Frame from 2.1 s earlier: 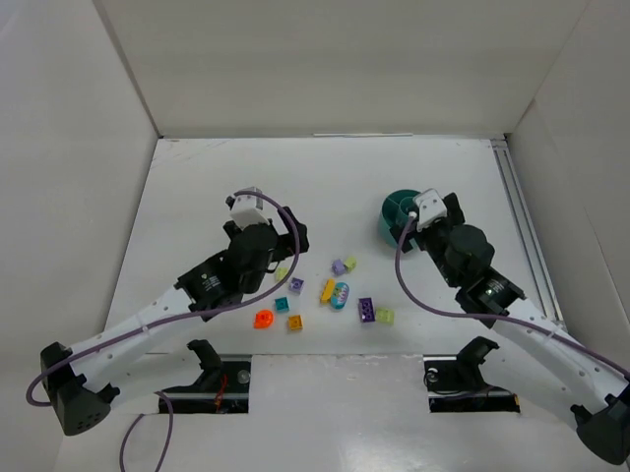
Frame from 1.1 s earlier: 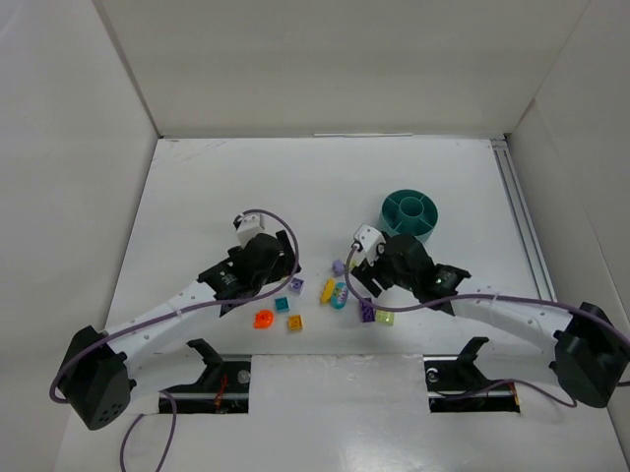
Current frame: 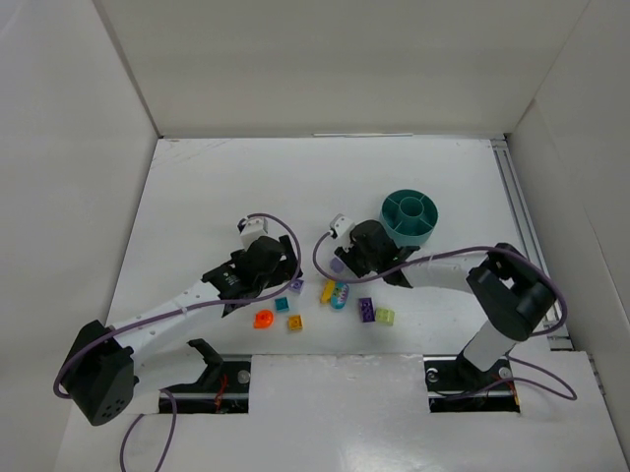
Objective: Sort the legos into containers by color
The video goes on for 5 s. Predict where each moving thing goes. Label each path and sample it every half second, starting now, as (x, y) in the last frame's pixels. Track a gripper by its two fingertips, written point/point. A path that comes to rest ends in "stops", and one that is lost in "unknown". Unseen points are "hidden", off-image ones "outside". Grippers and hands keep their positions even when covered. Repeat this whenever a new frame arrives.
robot's left gripper: (266, 273)/(298, 264) (264, 274)/(296, 265) (260, 278)/(292, 269) (263, 274)/(295, 265) (263, 275)/(290, 267) (276, 273)/(286, 271) (288, 246)/(298, 244) (368, 183)/(378, 183) (389, 195)/(397, 196) (388, 197)/(404, 200) (356, 199)/(388, 206)
robot's right gripper: (348, 263)/(355, 254) (369, 221)/(379, 212) (387, 209)/(396, 201) (383, 213)/(399, 196) (388, 206)/(410, 186) (397, 224)/(420, 204) (417, 225)/(447, 207) (453, 242)/(492, 235) (452, 248)/(490, 241) (453, 249)/(491, 243) (423, 261)/(454, 241)

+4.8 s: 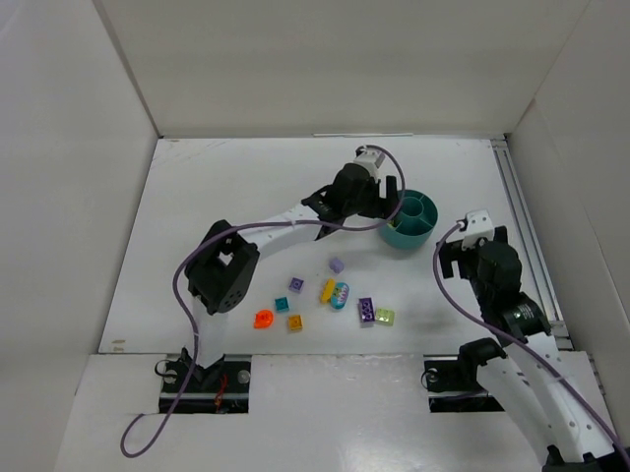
wide lime green brick: (385, 317) (385, 317) hidden hidden hidden hidden hidden hidden hidden hidden (388, 211)
robot's left gripper: (376, 202)/(401, 207) (316, 220)/(349, 225) (290, 245)/(324, 248) (286, 247)/(320, 249) (283, 248)/(317, 249) (272, 252)/(306, 248) (269, 252)/(303, 247) (267, 253)/(302, 248) (269, 253)/(303, 248) (269, 258)/(303, 253) (281, 277)/(309, 277)
robot's right gripper: (447, 250)/(484, 241) (388, 295)/(406, 266) (382, 321)/(395, 293) (380, 320)/(388, 301) (375, 309)/(379, 298) (392, 217)/(401, 208) (389, 198)/(397, 189) (377, 199)/(385, 190) (378, 210)/(388, 197) (377, 208)/(399, 180) (397, 234)/(422, 207)

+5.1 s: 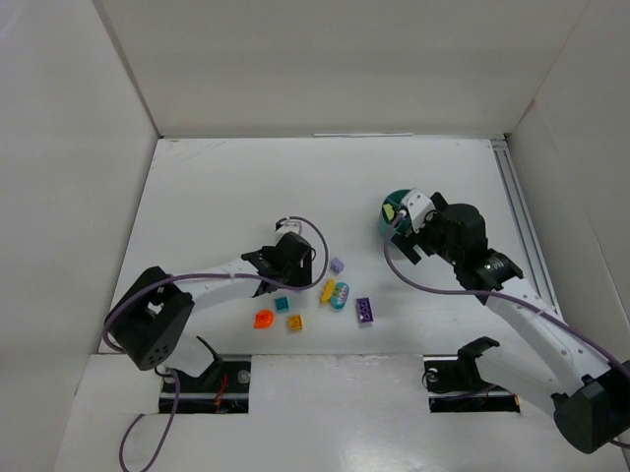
robot's left gripper: (282, 278)/(305, 279) (293, 280)/(303, 281) (334, 214)/(344, 215) (391, 172)/(400, 174) (403, 178)/(412, 181) (401, 183)/(420, 190) (338, 192)/(374, 200) (283, 253)/(317, 252) (278, 257)/(311, 253) stops
robot's right gripper: (400, 238)/(426, 212) (407, 242)/(434, 218) (448, 246)/(486, 235) (457, 252)/(495, 243) (457, 252)/(495, 244) (456, 253)/(494, 244) (402, 264)/(428, 239) (353, 305)/(374, 281) (356, 307)/(374, 294) (359, 280)/(369, 273) (395, 191)/(405, 181)

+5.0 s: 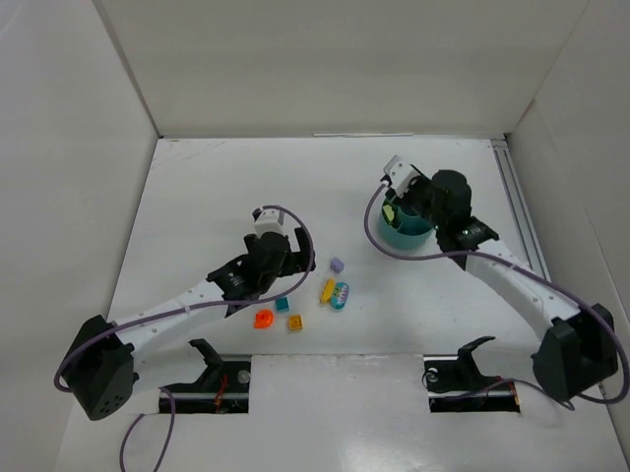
long dark purple brick: hidden (393, 183) (395, 194) (396, 198) (396, 198) (396, 198) (396, 198) (396, 198) (396, 198) hidden hidden
robot's left gripper: (278, 254)/(313, 251) (274, 247)/(308, 242) (277, 246)/(311, 243) (285, 245)/(318, 244) (320, 248)/(350, 257) (329, 257)/(350, 266) (333, 261)/(342, 265) (367, 187)/(377, 191) (400, 180)/(409, 185) (409, 181)/(417, 186) (404, 182)/(417, 190)
robot's right gripper: (394, 187)/(403, 176) (382, 187)/(384, 175) (387, 192)/(389, 178) (388, 196)/(391, 176) (425, 177)/(453, 150) (445, 204)/(479, 185) (447, 209)/(482, 191) (470, 216)/(511, 207) (479, 223)/(521, 217) (478, 224)/(520, 218) (474, 225)/(514, 218)

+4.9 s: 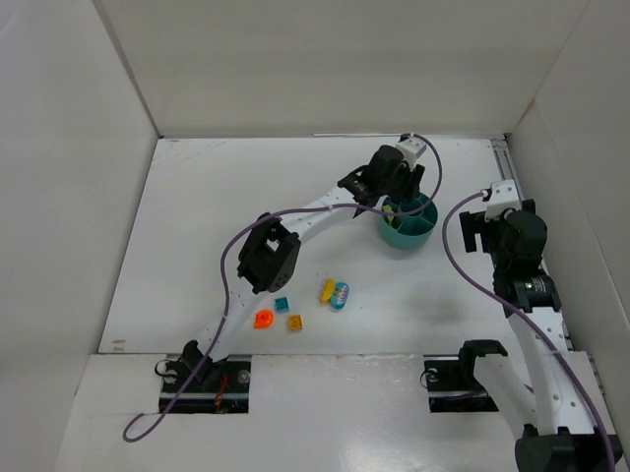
long yellow brick: (328, 290) (328, 290) (328, 290) (328, 290) (328, 290) (326, 289) (327, 282) (325, 278) (316, 273) (308, 269) (305, 267)
teal oval printed brick: (340, 295) (340, 295) (340, 295) (340, 295) hidden hidden hidden (350, 280) (368, 267) (387, 250) (416, 217)
robot's left gripper: (404, 182)/(417, 190) (397, 179)/(420, 192) (332, 180)/(366, 190) (266, 263)/(299, 259) (272, 265)/(304, 261) (275, 265)/(307, 263) (312, 268)/(335, 279) (326, 277)/(334, 287) (318, 270)/(323, 274) (301, 262)/(308, 265) (298, 260)/(306, 262)
robot's right gripper: (474, 225)/(515, 218) (469, 225)/(508, 216) (403, 240)/(429, 213) (346, 300)/(355, 266) (333, 310)/(341, 278) (331, 301)/(338, 279) (331, 297)/(334, 270) (336, 300)/(337, 272) (342, 292)/(345, 265) (381, 256)/(397, 236) (407, 210)/(424, 192)

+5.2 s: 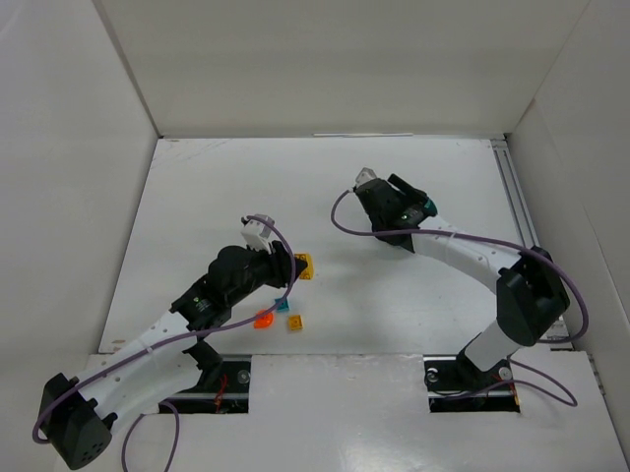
robot's right gripper: (409, 211)/(424, 192) (412, 207)/(426, 187) (411, 205)/(424, 186) (407, 205)/(423, 182) (404, 201)/(412, 190) (399, 195)/(409, 181) (394, 189)/(405, 174) (422, 215)/(438, 200) (416, 218)/(430, 205) (416, 204)/(425, 196) (414, 204)/(420, 198)

